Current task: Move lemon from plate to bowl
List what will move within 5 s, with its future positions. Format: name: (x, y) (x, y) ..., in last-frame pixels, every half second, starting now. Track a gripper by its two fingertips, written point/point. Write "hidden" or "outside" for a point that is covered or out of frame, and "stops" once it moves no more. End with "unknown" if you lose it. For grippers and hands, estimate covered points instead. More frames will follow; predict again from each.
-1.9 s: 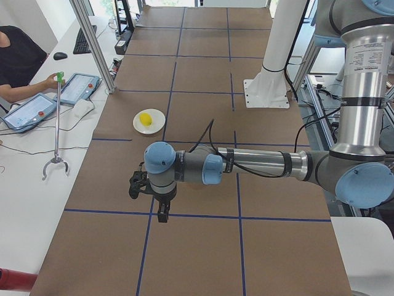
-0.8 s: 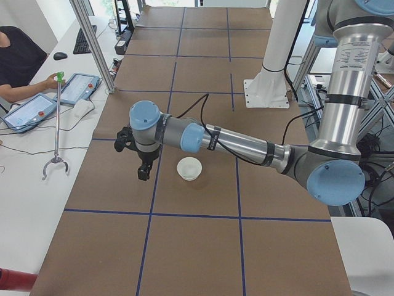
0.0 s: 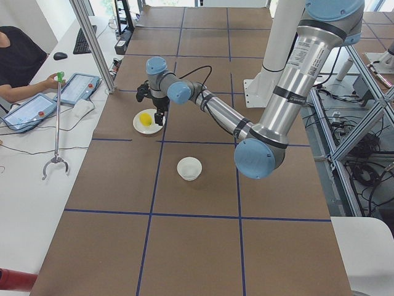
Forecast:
yellow lemon: (145, 119) (145, 119) (145, 119) (145, 119) (145, 119) (145, 119) (146, 120) (146, 120) (146, 120) (150, 115) (166, 132)
robot's left gripper: (160, 126)/(165, 113) (158, 121)/(161, 109) (148, 122)/(152, 111) (144, 124)/(148, 113) (142, 125)/(146, 114) (142, 126)/(145, 115) (143, 127)/(147, 115) (145, 127)/(149, 116) (140, 124)/(143, 115) (148, 122)/(150, 113) (171, 140)/(172, 130)

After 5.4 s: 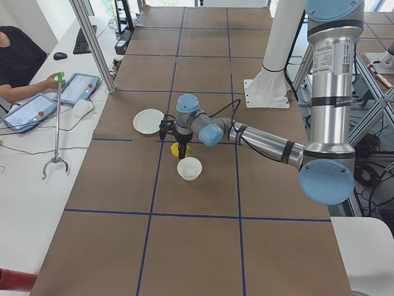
yellow lemon: (180, 149) (184, 157) (188, 165) (188, 168) (188, 168) (188, 168) hidden hidden hidden hidden hidden
robot's left gripper: (182, 163)/(182, 152) (184, 173)/(185, 161) (188, 172)/(188, 160) (188, 170)/(189, 154) (182, 167)/(186, 151) (167, 174)/(174, 157) (164, 200)/(169, 179) (175, 216)/(178, 194) (179, 221)/(181, 198) stops

